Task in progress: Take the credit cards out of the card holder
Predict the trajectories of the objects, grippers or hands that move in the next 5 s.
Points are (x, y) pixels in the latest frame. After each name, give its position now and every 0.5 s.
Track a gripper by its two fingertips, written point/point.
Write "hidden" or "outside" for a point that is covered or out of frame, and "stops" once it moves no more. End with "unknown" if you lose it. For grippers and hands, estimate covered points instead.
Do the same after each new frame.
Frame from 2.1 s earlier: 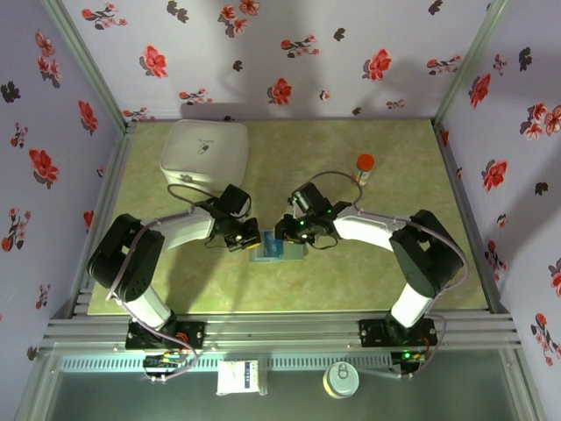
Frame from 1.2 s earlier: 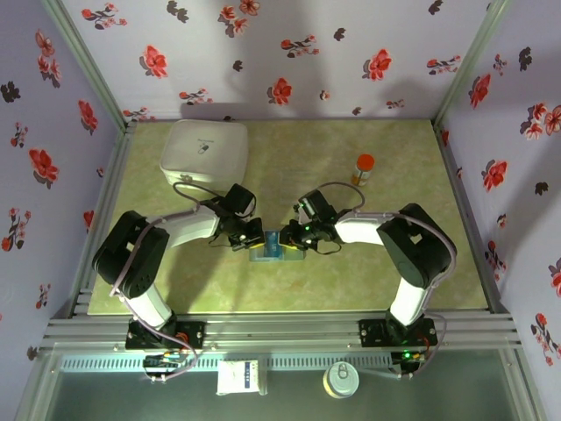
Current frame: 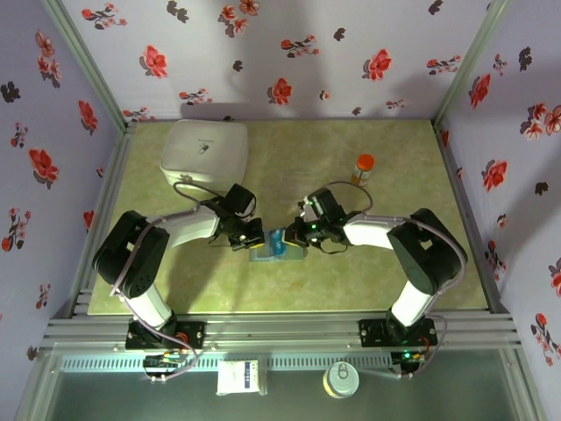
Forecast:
blue credit card: (279, 242) (294, 232) (305, 210) (303, 185) (298, 184) (300, 194) (300, 199) (301, 201) (301, 201) hidden (301, 201)
robot's left gripper: (262, 242)/(262, 241) (261, 237)/(261, 237) (254, 233)/(254, 232) (249, 233)/(249, 233) (243, 234)/(243, 234) (236, 239)/(237, 239) (234, 241)/(235, 241) (238, 237)/(238, 237) (244, 233)/(244, 233) (250, 233)/(250, 233) (252, 234)/(252, 234)
robot's right gripper: (283, 238)/(284, 239) (297, 228)/(298, 227) (308, 206)/(308, 206) (304, 181)/(304, 180) (298, 180)/(298, 180) (298, 190)/(298, 190) (299, 198)/(299, 197) (299, 191)/(300, 186) (293, 192)/(299, 187) (282, 215)/(287, 215) (302, 209)/(311, 210)

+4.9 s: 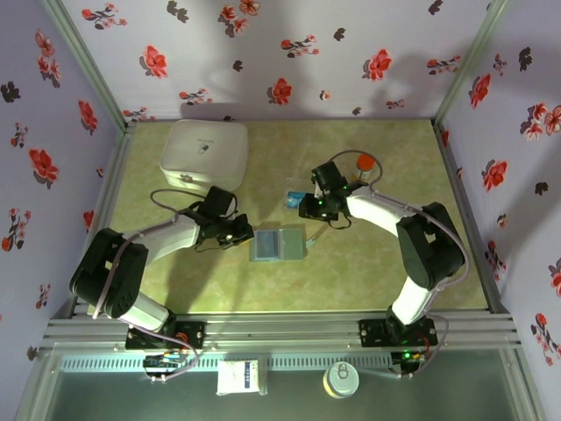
robot's left gripper: (252, 234)/(252, 234) (252, 235)/(252, 234) (252, 235)/(252, 235) (253, 236)/(253, 236) (254, 240)/(254, 240) (252, 240)/(252, 240) (250, 243)/(250, 243) (250, 243)/(250, 243) (251, 237)/(252, 237) (262, 237)/(266, 235) (265, 239)/(268, 237)
robot's right gripper: (301, 212)/(309, 213) (303, 206)/(313, 208) (303, 201)/(313, 203) (295, 205)/(304, 207) (268, 228)/(275, 230) (264, 236)/(270, 238) (264, 239)/(271, 241) (269, 241)/(276, 243) stops

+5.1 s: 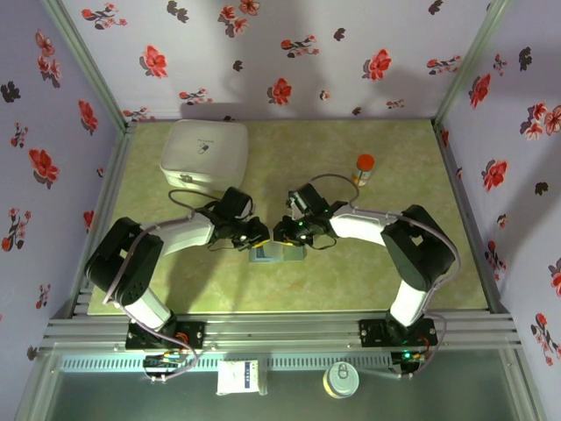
robot's left gripper: (266, 239)/(269, 237) (278, 232)/(280, 231) (291, 231)/(296, 229) (289, 230)/(294, 228) (262, 235)/(266, 233) (256, 238)/(256, 238) (254, 242)/(255, 242) (255, 242)/(255, 242) (255, 241)/(255, 240) stops
robot's right gripper: (274, 238)/(280, 240) (291, 225)/(297, 227) (300, 227)/(307, 229) (300, 228)/(307, 230) (280, 230)/(287, 231) (269, 234)/(276, 235) (266, 236)/(272, 238) (267, 240)/(273, 242) stops

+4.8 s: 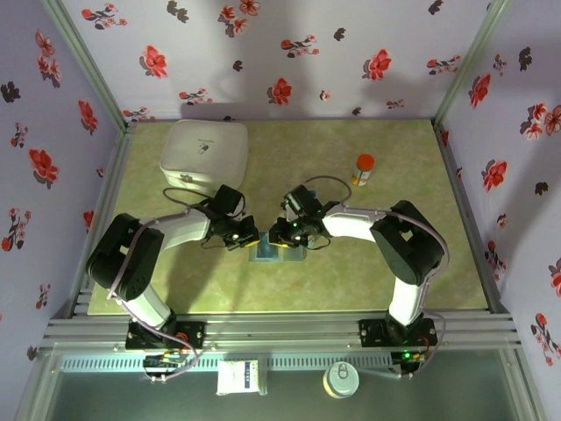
robot's right gripper: (269, 241)/(274, 242) (266, 241)/(271, 242) (268, 241)/(274, 242) (269, 241)/(275, 242) (268, 241)/(273, 242) (272, 243)/(278, 244) (276, 242)/(282, 243) (282, 243)/(288, 245) (279, 242)/(286, 245) (277, 238)/(280, 240) (280, 237)/(280, 237)

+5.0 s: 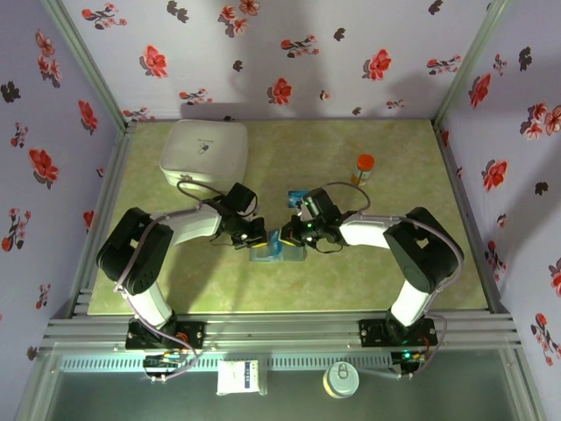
blue credit card: (276, 243) (289, 238) (301, 233) (310, 219) (313, 198) (303, 189) (303, 193) (302, 197) (302, 197) (302, 197) hidden
robot's left gripper: (265, 241)/(265, 241) (266, 238)/(266, 238) (265, 227)/(265, 227) (255, 234)/(255, 233) (250, 233)/(251, 232) (247, 233)/(247, 232) (245, 235)/(245, 235) (245, 234)/(246, 234) (248, 228)/(248, 228) (250, 232)/(250, 232) (253, 238)/(253, 238)
robot's right gripper: (279, 237)/(280, 237) (292, 240)/(292, 240) (300, 231)/(300, 231) (308, 215)/(308, 214) (308, 191)/(308, 191) (298, 183)/(298, 182) (301, 189)/(301, 188) (301, 192)/(301, 187) (303, 187)/(306, 185) (291, 214)/(295, 216) (270, 227)/(276, 229)

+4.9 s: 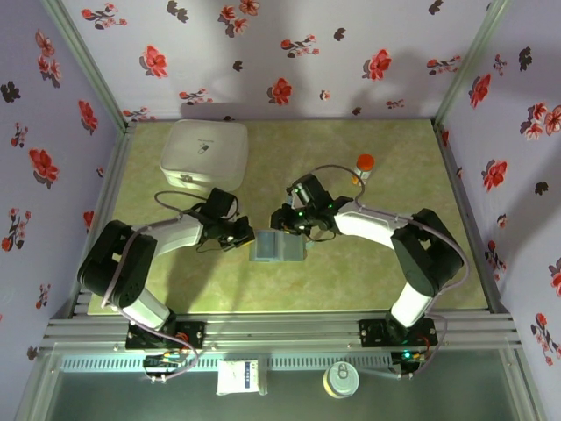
robot's left gripper: (253, 237)/(253, 237) (252, 240)/(252, 239) (252, 241)/(252, 241) (252, 241)/(252, 241) (252, 241)/(252, 241) (250, 240)/(251, 240) (251, 233)/(251, 232) (260, 236)/(264, 234) (258, 239)/(265, 236) (262, 241)/(267, 239) (267, 237)/(271, 236)
robot's right gripper: (270, 224)/(276, 226) (268, 232)/(275, 234) (265, 240)/(272, 242) (266, 242)/(271, 244) (269, 242)/(274, 244) (272, 243)/(276, 244) stops

